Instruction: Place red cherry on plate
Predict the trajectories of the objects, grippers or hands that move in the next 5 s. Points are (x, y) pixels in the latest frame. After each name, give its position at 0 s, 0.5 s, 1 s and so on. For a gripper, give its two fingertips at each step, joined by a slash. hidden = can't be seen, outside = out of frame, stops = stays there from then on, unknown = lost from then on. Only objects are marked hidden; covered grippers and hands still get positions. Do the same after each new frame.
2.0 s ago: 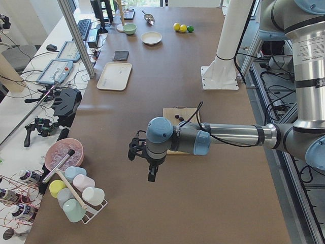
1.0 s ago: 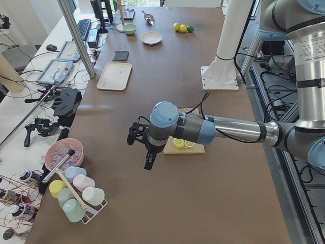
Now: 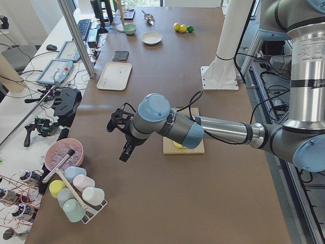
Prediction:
cream round plate: (151, 38) (151, 38) (151, 38) (151, 38) (151, 40) (152, 49) (153, 57) (156, 67) (161, 77) stops
robot's left gripper: (123, 156)/(132, 139) (121, 150)/(132, 134) (121, 149)/(132, 133) (121, 149)/(132, 133) (121, 149)/(132, 133) (121, 149)/(132, 133) (121, 149)/(132, 133) (122, 149)/(133, 133) (122, 150)/(133, 134) (123, 150)/(133, 133) (134, 135)/(141, 118)
robot's right gripper: (154, 0)/outside (152, 11)/(152, 7) (150, 26)/(151, 23) (151, 33)/(152, 30) (152, 33)/(152, 33) (147, 37)/(147, 37) (150, 47)/(150, 47) (161, 62)/(161, 62) (164, 69)/(164, 69) (160, 68)/(161, 66) (145, 46)/(147, 43)

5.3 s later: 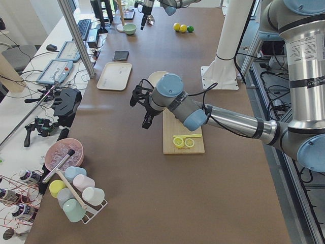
pair of dark red cherries: (179, 118) (179, 118) (179, 118) (179, 118) (179, 118) (179, 117) (180, 116) (176, 108) (167, 93) (159, 78) (157, 76)
robot's left gripper: (144, 125)/(150, 109) (151, 119)/(155, 105) (166, 120)/(169, 108) (176, 121)/(179, 110) (176, 119)/(179, 110) (180, 118)/(182, 112) (182, 117)/(182, 117) (180, 107)/(180, 107) (168, 86)/(168, 86) (159, 74)/(159, 73) (157, 75)/(157, 70)
robot's right gripper: (141, 29)/(142, 26) (147, 12)/(147, 8) (156, 8)/(155, 3) (158, 7)/(157, 2) (158, 7)/(157, 2) (158, 7)/(157, 2) (158, 7)/(157, 2) (158, 7)/(157, 2) (160, 8)/(159, 3) stops

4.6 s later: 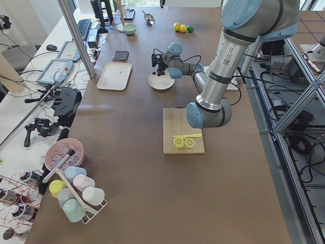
robot's left gripper: (158, 73)/(158, 72) (157, 76)/(157, 68) (154, 73)/(154, 63) (137, 93)/(141, 82) (140, 140)/(145, 126) (148, 177)/(152, 158) (155, 181)/(157, 161) (154, 180)/(156, 161) (152, 181)/(154, 161) stops
robot's right gripper: (161, 8)/(160, 3) (161, 8)/(160, 3) (162, 9)/(161, 5) (164, 10)/(164, 7) (166, 8)/(165, 4) (166, 3)/outside stops

